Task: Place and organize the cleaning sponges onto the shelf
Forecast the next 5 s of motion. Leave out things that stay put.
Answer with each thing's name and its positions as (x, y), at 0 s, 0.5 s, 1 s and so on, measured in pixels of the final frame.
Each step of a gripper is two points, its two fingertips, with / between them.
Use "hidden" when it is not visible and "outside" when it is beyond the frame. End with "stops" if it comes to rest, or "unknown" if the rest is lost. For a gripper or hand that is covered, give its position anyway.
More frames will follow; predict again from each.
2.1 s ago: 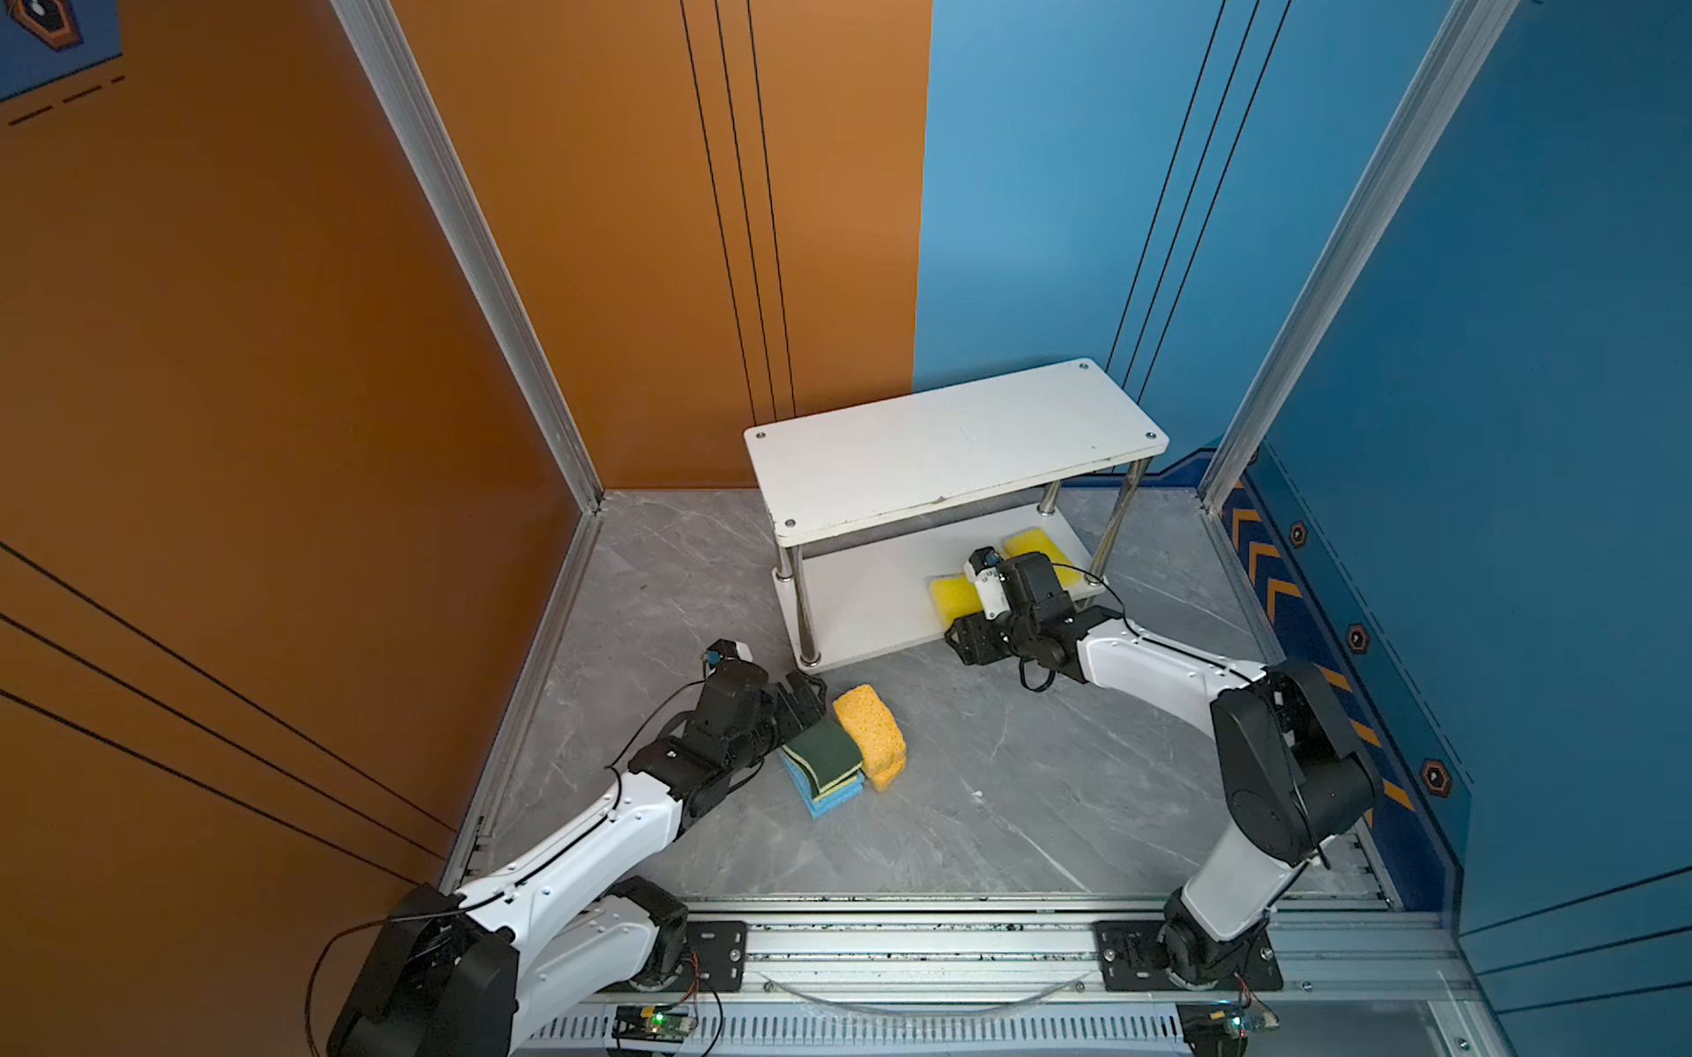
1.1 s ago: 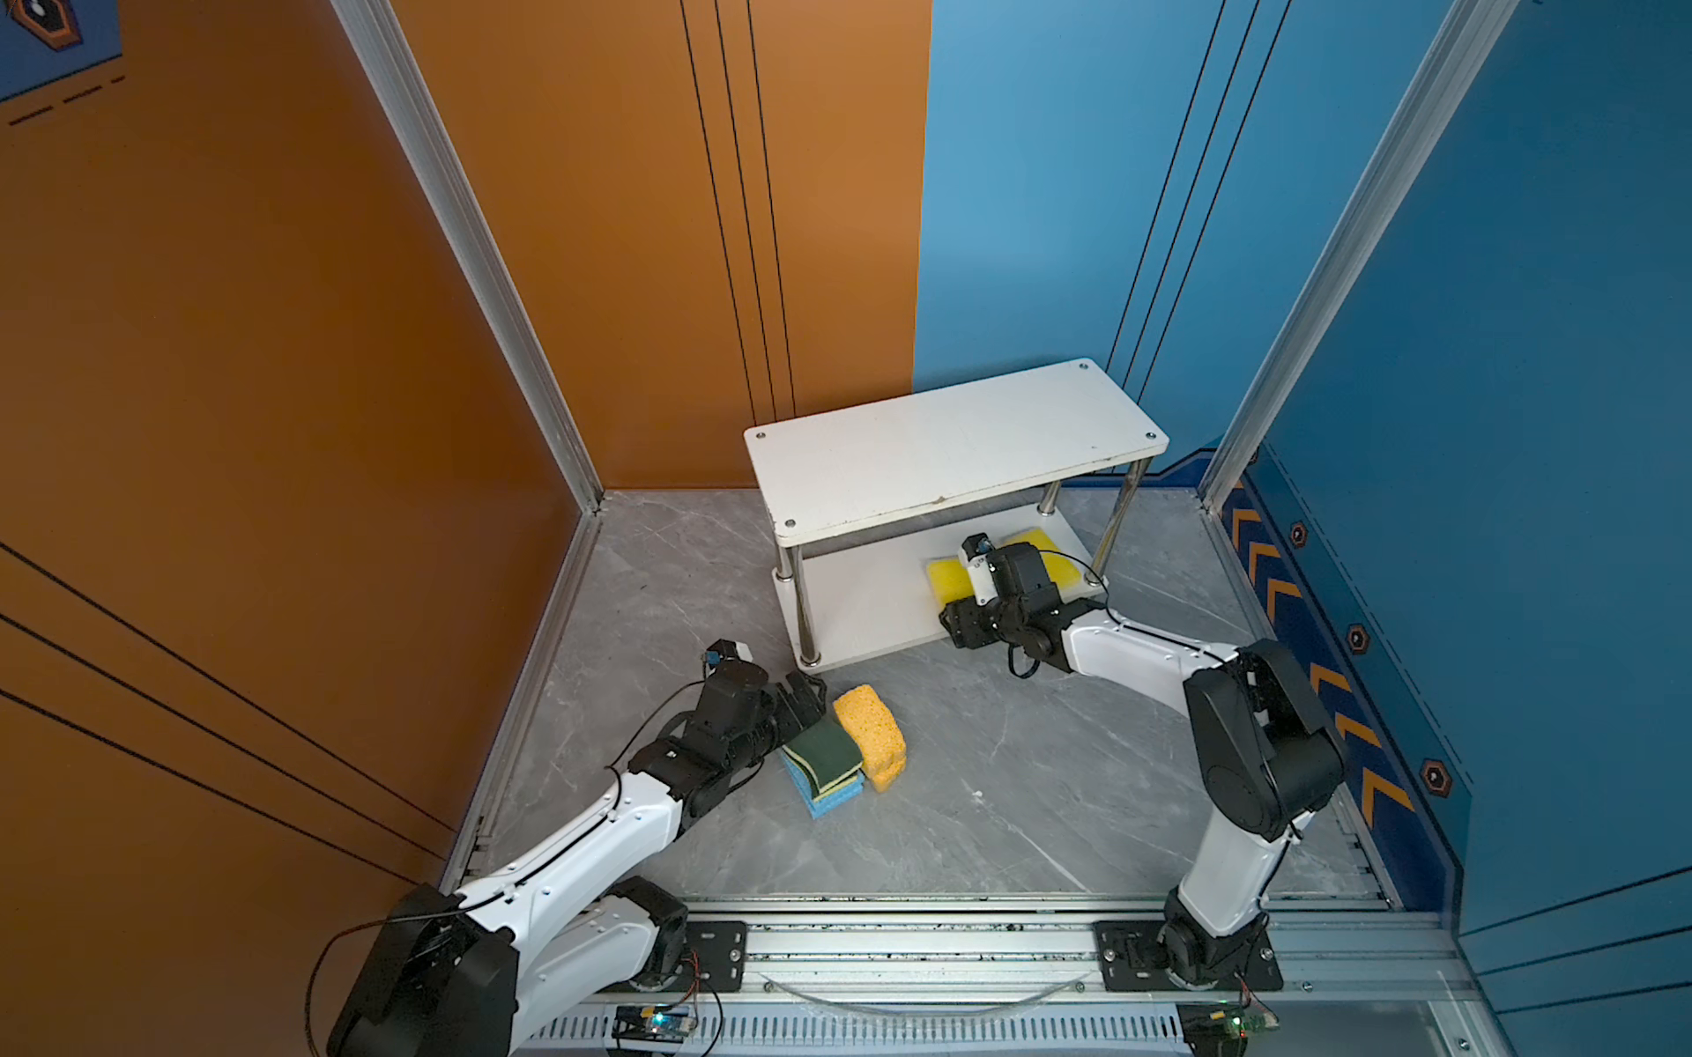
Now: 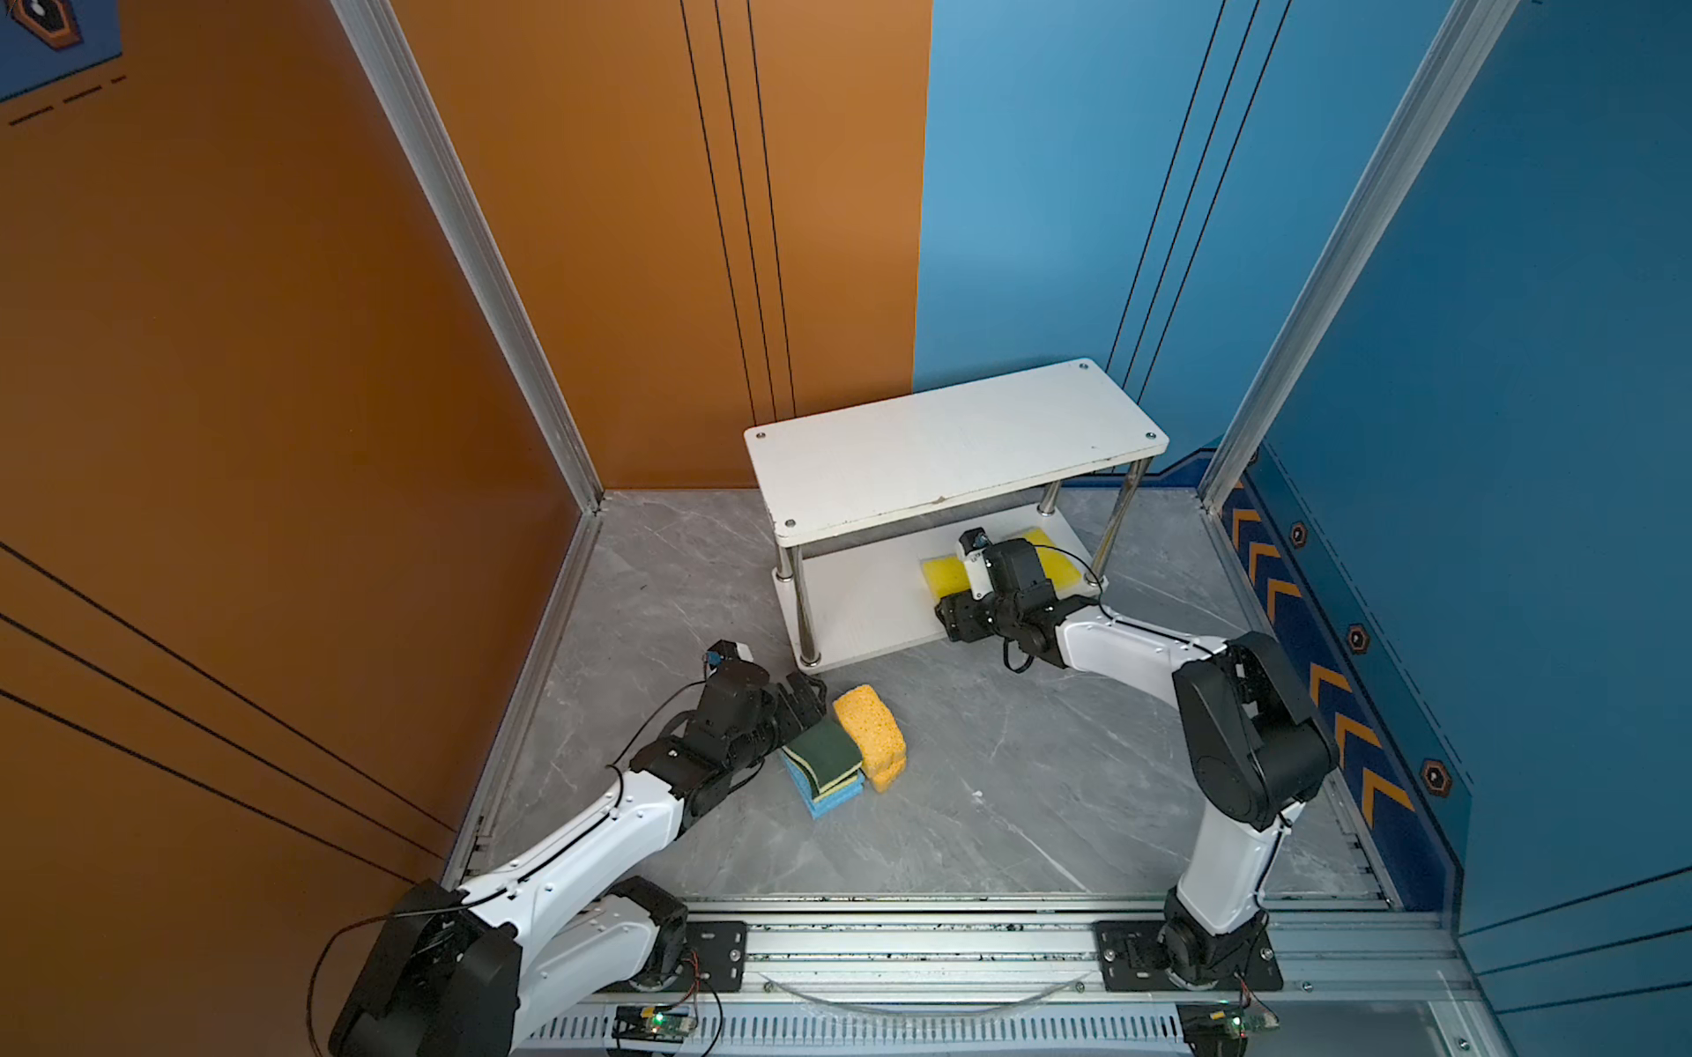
robot's right gripper: (940, 610)/(981, 597) (940, 607)/(985, 593) (954, 589)/(1001, 575) (984, 613)/(1031, 604) (982, 633)/(1027, 626) (975, 629)/(1019, 623) (970, 623)/(1013, 617) (964, 616)/(1007, 610) (964, 614)/(1008, 607) (924, 670)/(971, 647) (894, 737)/(939, 700)

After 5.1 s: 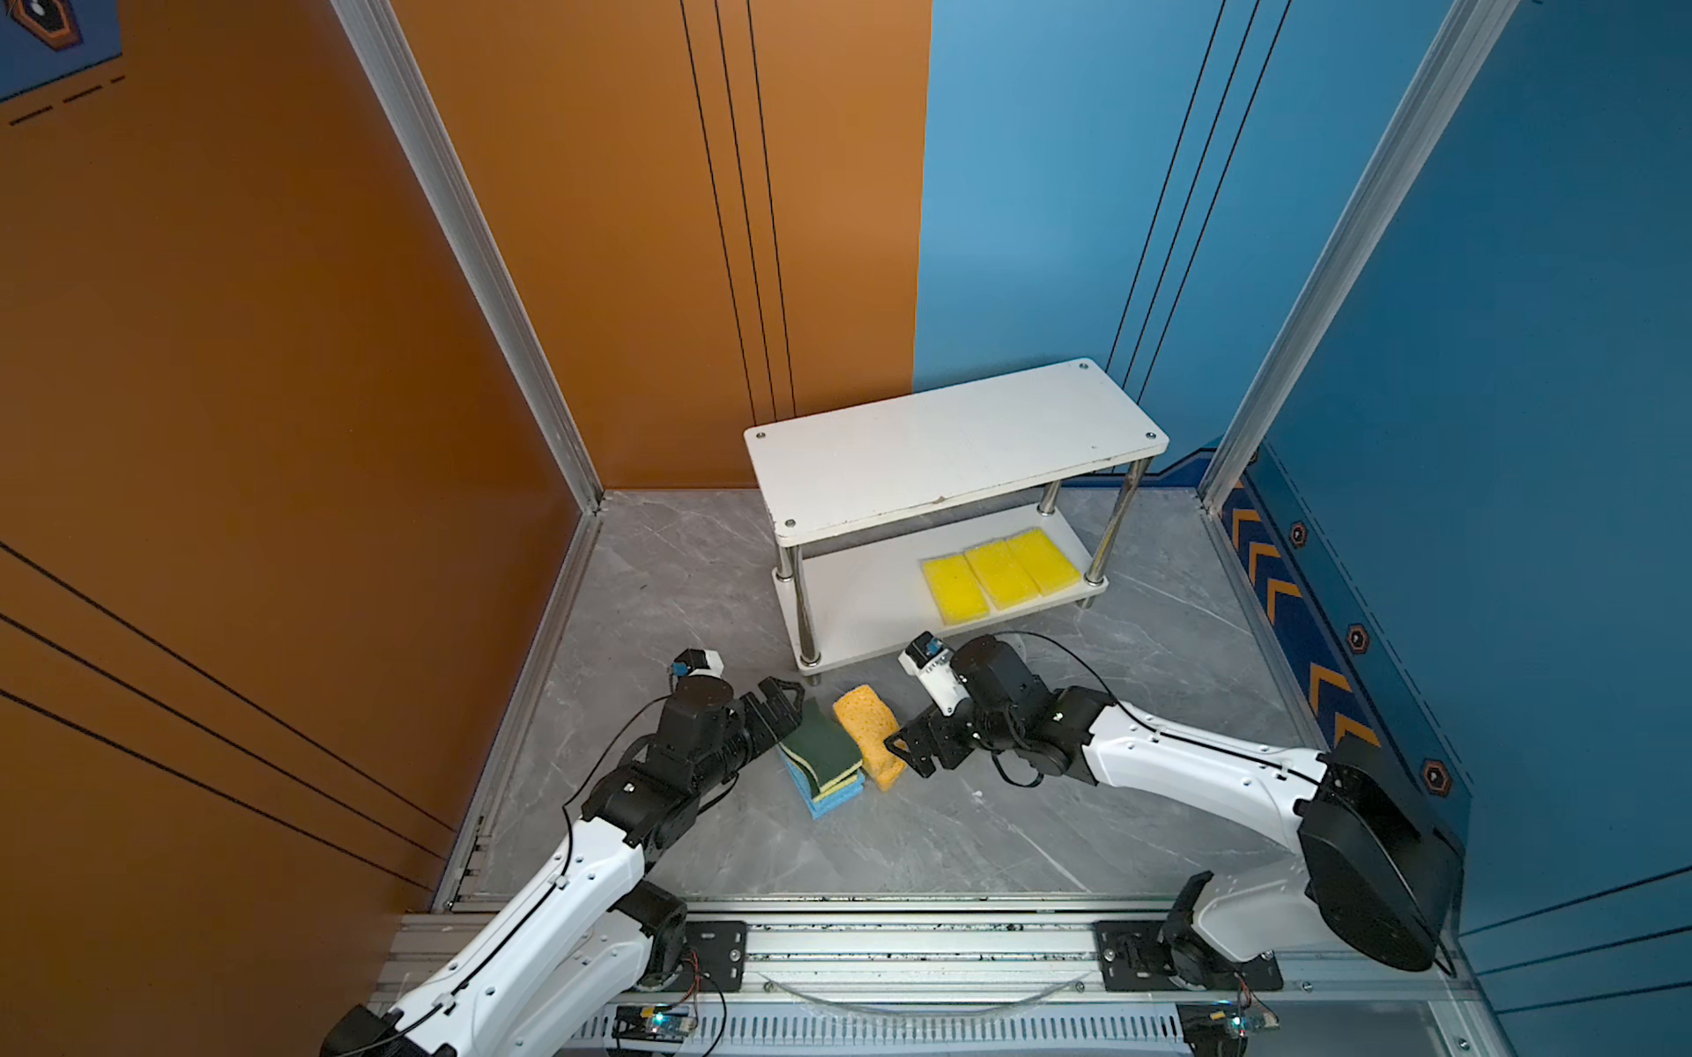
robot's right gripper: (890, 742)/(935, 704) (880, 773)/(923, 731) (868, 778)/(910, 735) (864, 774)/(906, 733) (865, 767)/(904, 729) (875, 761)/(910, 729) (884, 747)/(919, 716) (882, 763)/(915, 730) (879, 762)/(912, 729) (876, 762)/(912, 723) (872, 754)/(907, 716)

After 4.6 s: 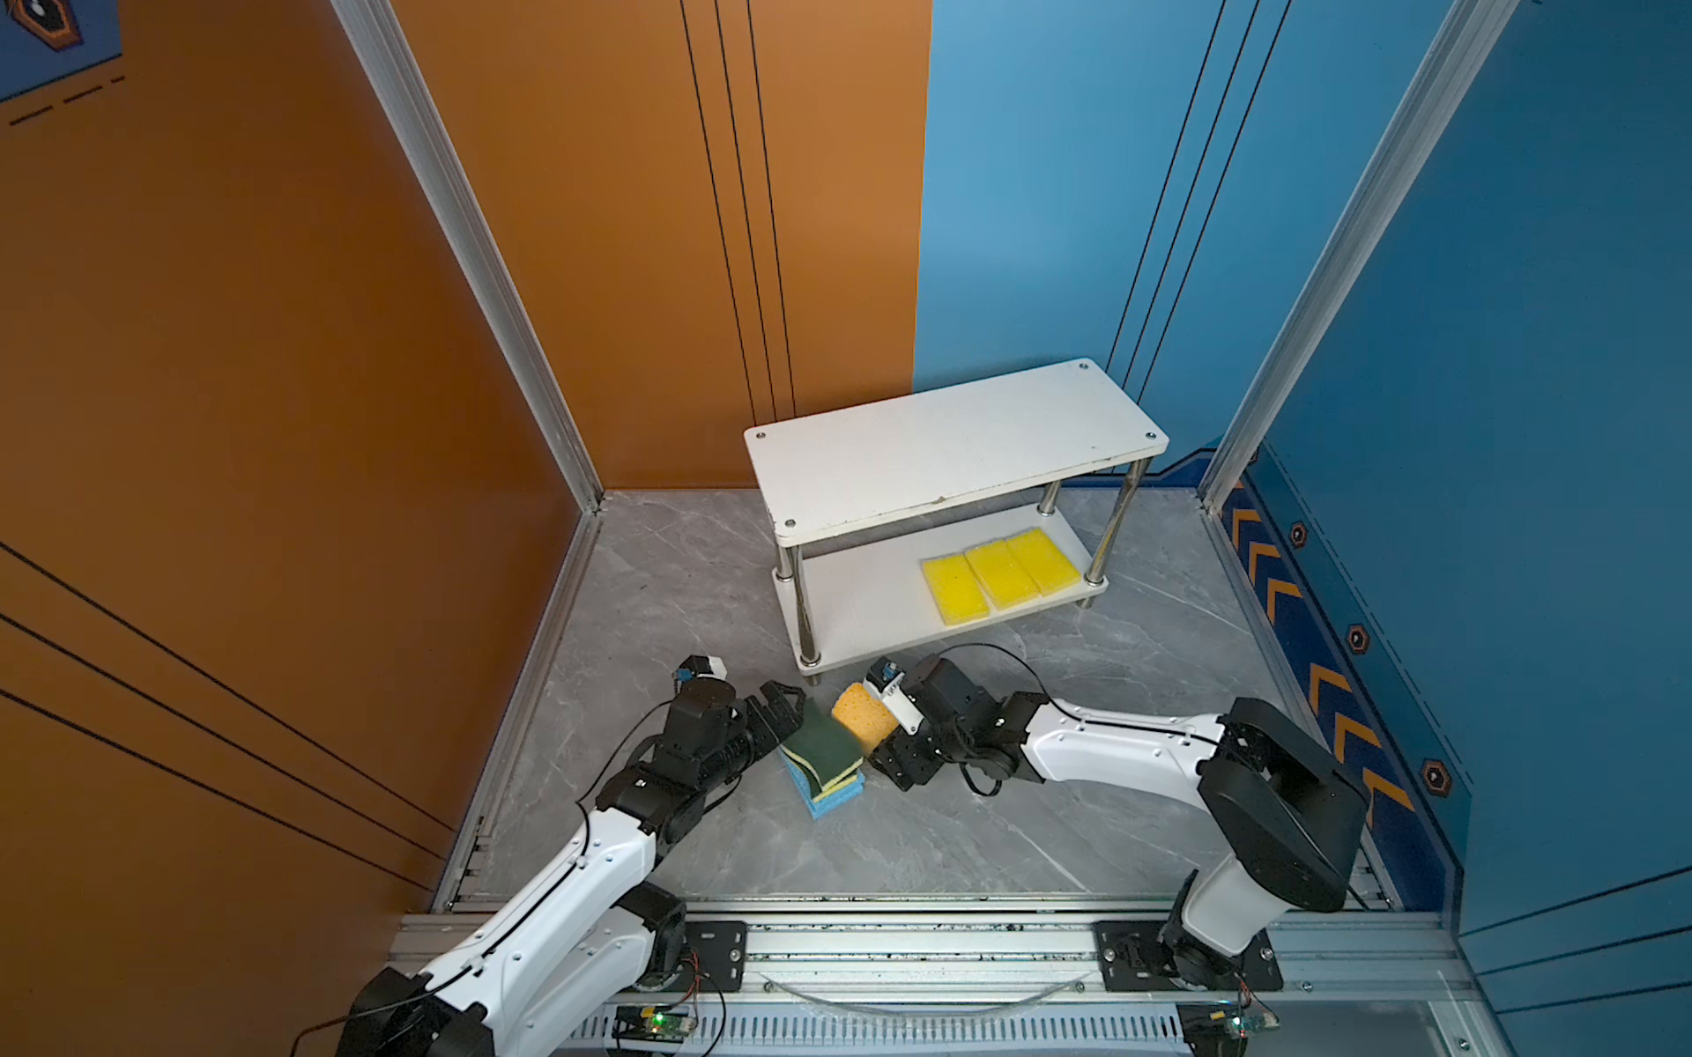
orange sponge: (872, 721) (877, 711) (882, 701) (890, 680) (907, 625) (907, 606) stops
robot's right gripper: (874, 760)/(911, 721) (873, 754)/(906, 717) (880, 745)/(907, 717) (897, 715)/(925, 690) (907, 648)/(939, 631) (909, 629)/(942, 616) (912, 618)/(945, 609) stops

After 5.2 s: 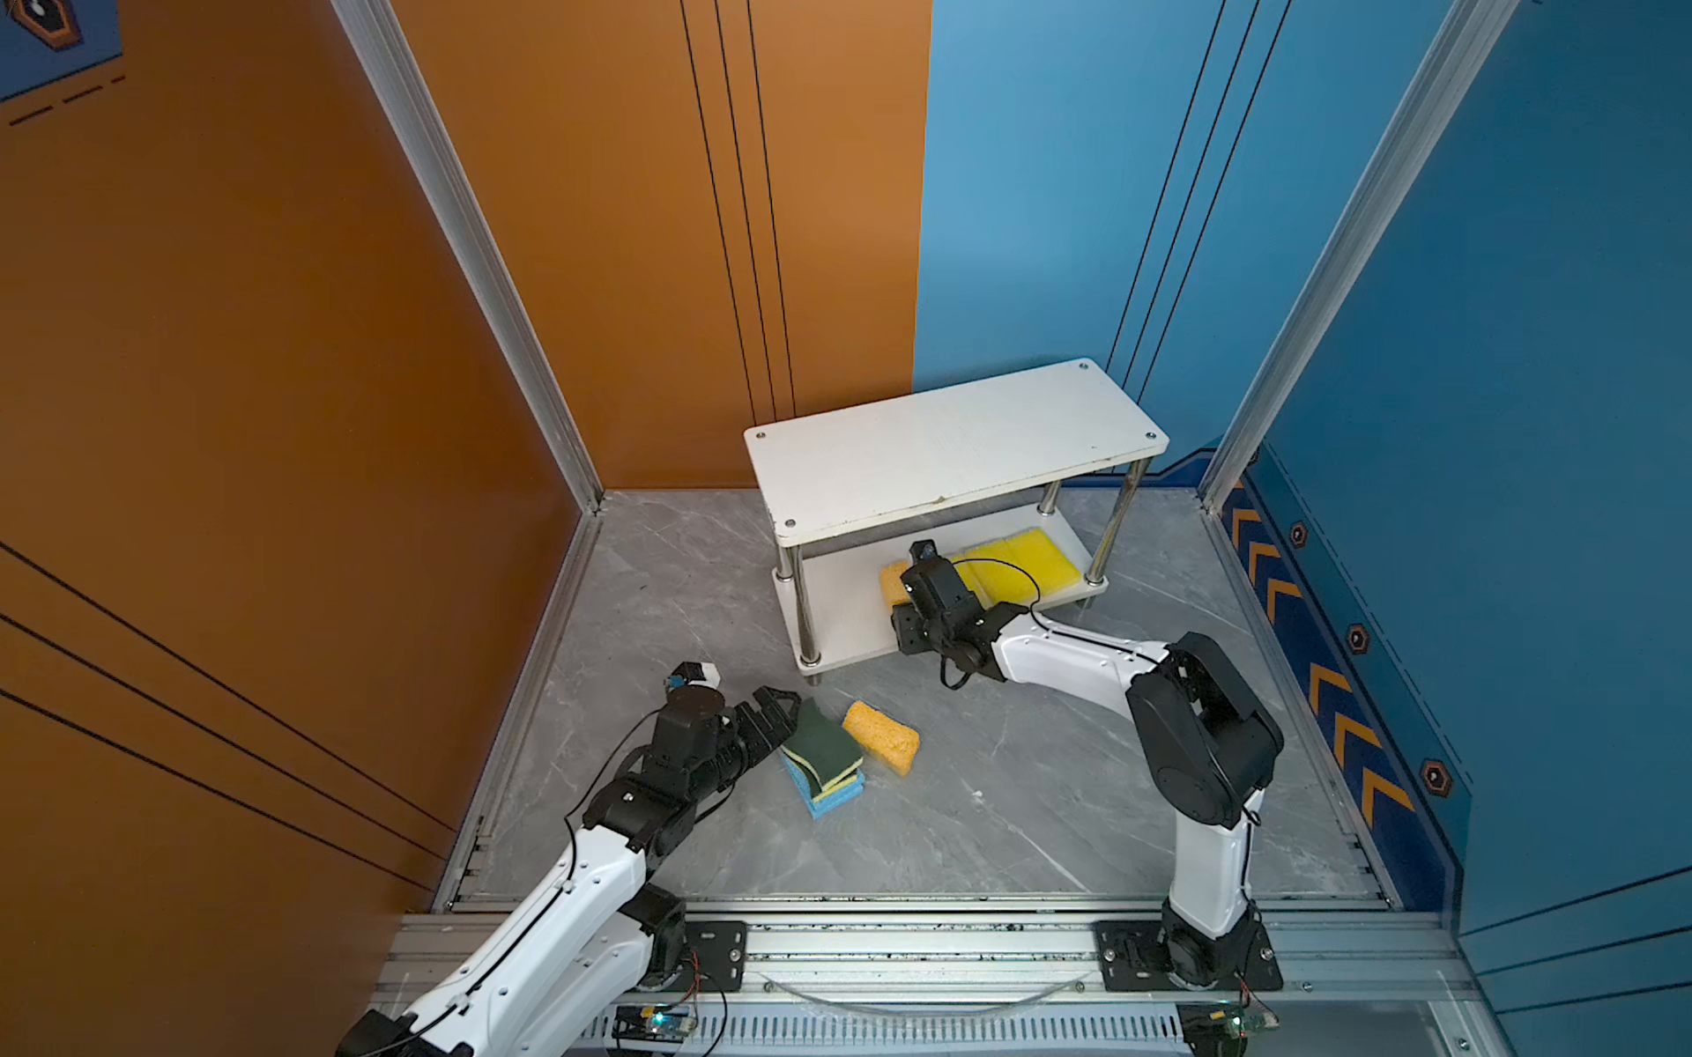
robot's right gripper: (899, 618)/(932, 612) (898, 619)/(933, 611) (888, 625)/(926, 615) (893, 622)/(931, 612) (892, 622)/(933, 612) (891, 622)/(934, 611) (893, 604)/(941, 590) (893, 656)/(940, 624) (901, 735)/(942, 690) (896, 761)/(934, 713) (881, 776)/(915, 729)

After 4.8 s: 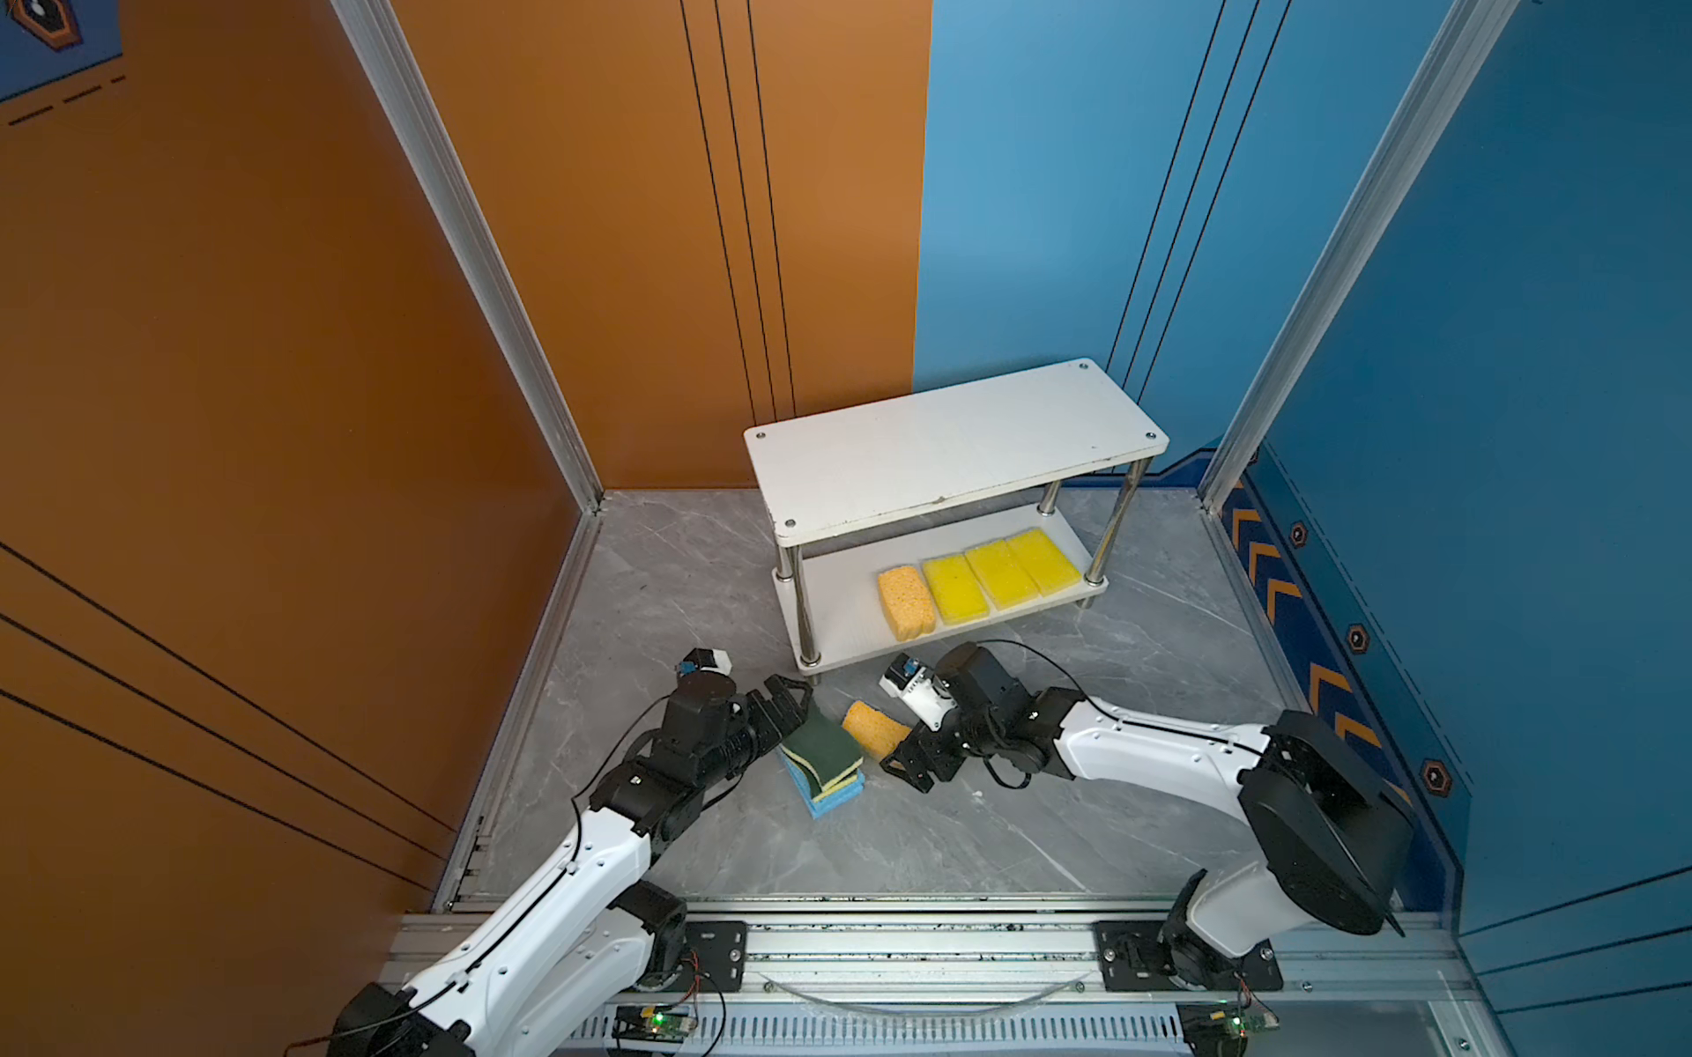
orange sponge: (880, 737) (880, 737) (878, 735) (875, 731) (877, 727) (882, 718) (888, 700) (891, 658) (880, 621) (872, 620) (863, 619)
robot's right gripper: (886, 764)/(921, 719) (873, 776)/(907, 729) (876, 770)/(907, 727) (871, 751)/(897, 718) (876, 753)/(900, 722) (886, 740)/(907, 718) (890, 723)/(911, 703) (892, 680)/(916, 663) (879, 642)/(907, 632) (863, 632)/(892, 625) (854, 634)/(884, 627)

